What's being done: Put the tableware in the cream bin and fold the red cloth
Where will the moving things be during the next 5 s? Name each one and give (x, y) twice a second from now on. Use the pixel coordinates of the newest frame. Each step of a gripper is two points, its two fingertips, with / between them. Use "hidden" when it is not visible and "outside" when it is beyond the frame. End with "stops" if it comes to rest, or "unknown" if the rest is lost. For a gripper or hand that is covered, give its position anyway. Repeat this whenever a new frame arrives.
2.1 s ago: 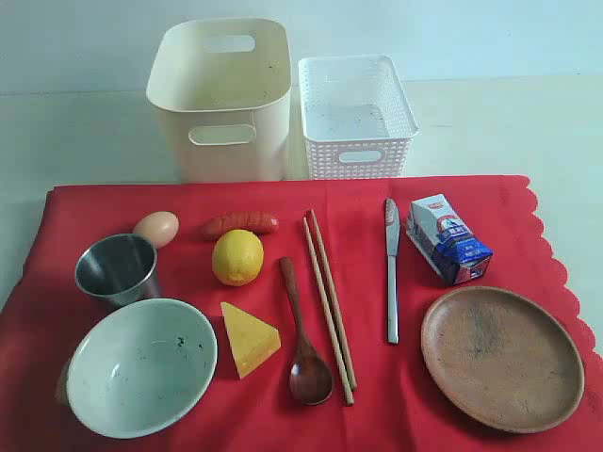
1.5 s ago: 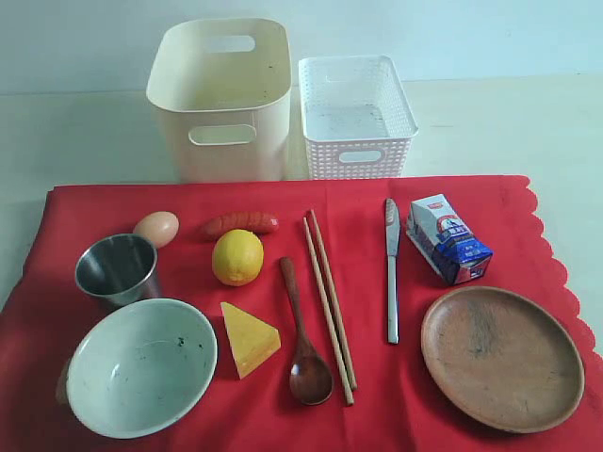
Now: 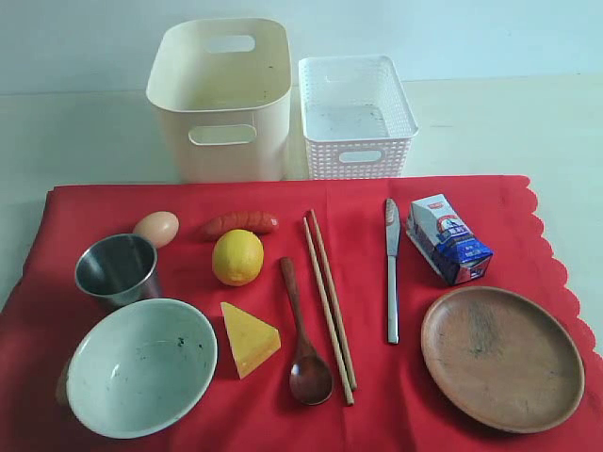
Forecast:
robot's right gripper: outside outside outside outside outside outside outside (551, 216)/(584, 212) (466, 225)/(520, 214) (419, 224)/(472, 213) (425, 254)/(479, 240)

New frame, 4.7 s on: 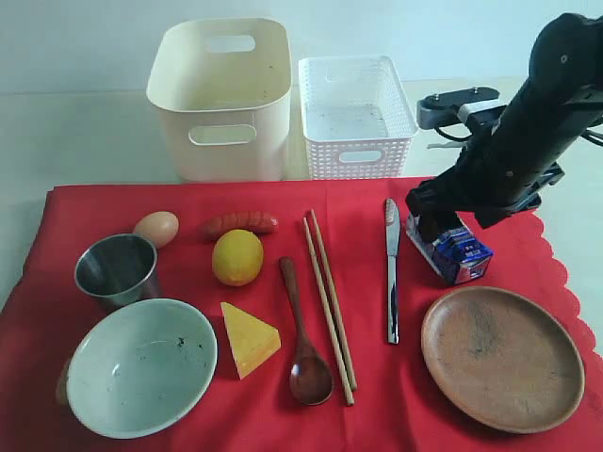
blue and white milk carton: (449, 239) (449, 239) (449, 239) (460, 209) (456, 132) (416, 89) (384, 81) (363, 105) (356, 127) (354, 133) (352, 135)
robot's right gripper: (421, 239)/(475, 225) (422, 259)/(475, 246) (420, 259)/(458, 248) (425, 224)/(466, 213) (414, 141)/(458, 134) (380, 72)/(422, 67) (354, 84)/(391, 79) (333, 110)/(367, 105) (333, 138)/(366, 131) (330, 132)/(366, 124) (325, 104)/(368, 96)

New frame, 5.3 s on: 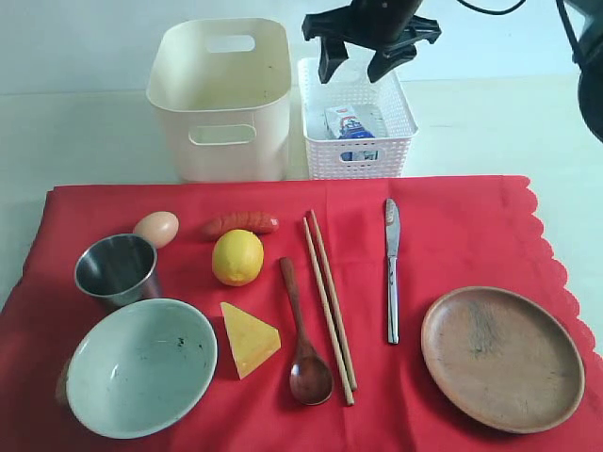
yellow lemon: (237, 257) (237, 257) (237, 257) (237, 257) (237, 257) (237, 257) (237, 257) (239, 257) (244, 256) (252, 255) (252, 201)
robot's right gripper: (321, 80)/(368, 80) (294, 36)/(344, 46) outside (152, 9)/(213, 6) (153, 70)/(213, 58) (188, 148)/(244, 132) (178, 234)/(229, 207) (190, 259)/(248, 226) (206, 271)/(264, 240) (229, 280)/(274, 254) (222, 228)/(269, 199)

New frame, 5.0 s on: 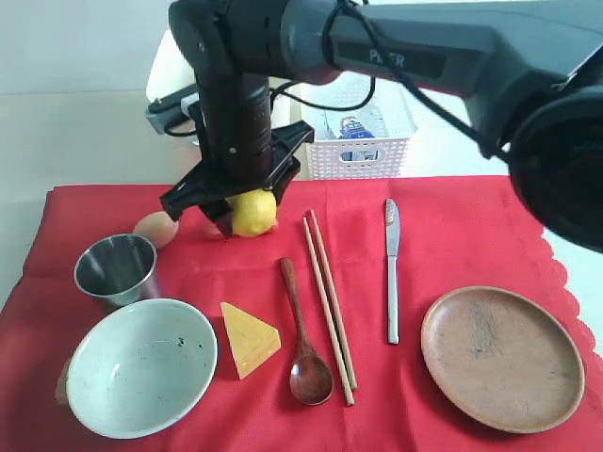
yellow lemon: (251, 209) (294, 110) (370, 53) (395, 44) (367, 84) (342, 116) (327, 116) (333, 152) stops
robot's right gripper: (223, 233)/(269, 205) (243, 125)/(290, 88) (340, 70)/(388, 44) (358, 78)/(402, 63) (317, 121)/(356, 112) (315, 123)/(357, 112) (314, 99)/(363, 87) (323, 72)/(376, 58) (337, 44)/(395, 31) outside (207, 12)/(279, 8)

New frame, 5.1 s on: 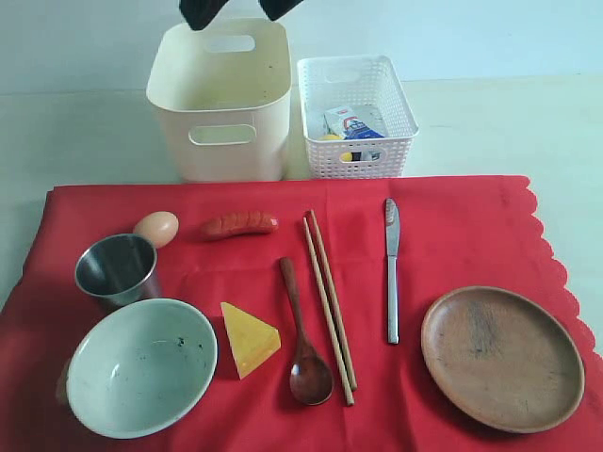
red sausage: (239, 224) (239, 224) (239, 224) (239, 224) (239, 224) (240, 225) (242, 227) (244, 213) (262, 158) (339, 69) (372, 68)
robot's right gripper: (186, 22)/(260, 15) (132, 53)/(202, 27) (147, 147)/(204, 120) (210, 227)/(229, 181) (216, 231)/(233, 184) (225, 244)/(240, 198) (233, 240)/(240, 219) (238, 234)/(246, 213) (236, 178)/(244, 154) (327, 86)/(340, 67) (365, 32)/(385, 20)

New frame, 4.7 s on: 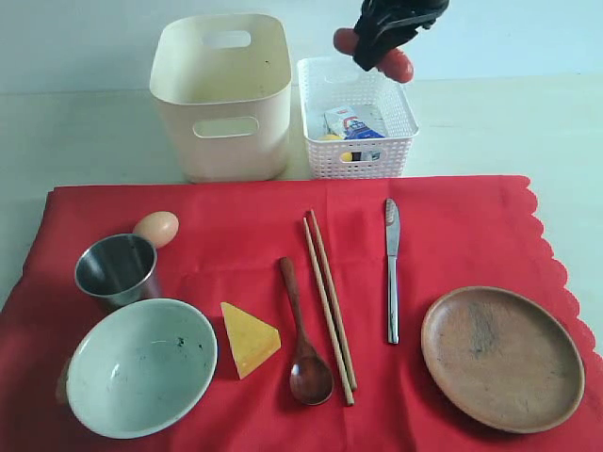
red sausage: (374, 54) (371, 80) (368, 101) (367, 114) (366, 121) (366, 121) (366, 121) (366, 121) (366, 121) hidden hidden
robot's right gripper: (357, 66)/(373, 52) (355, 47)/(376, 37) (349, 107)/(374, 95) (343, 99)/(382, 82) (316, 96)/(358, 93) (290, 103)/(332, 113) (218, 173)/(266, 163) (139, 209)/(195, 188) (94, 180)/(159, 157) (99, 198)/(165, 172) (114, 211)/(179, 186)

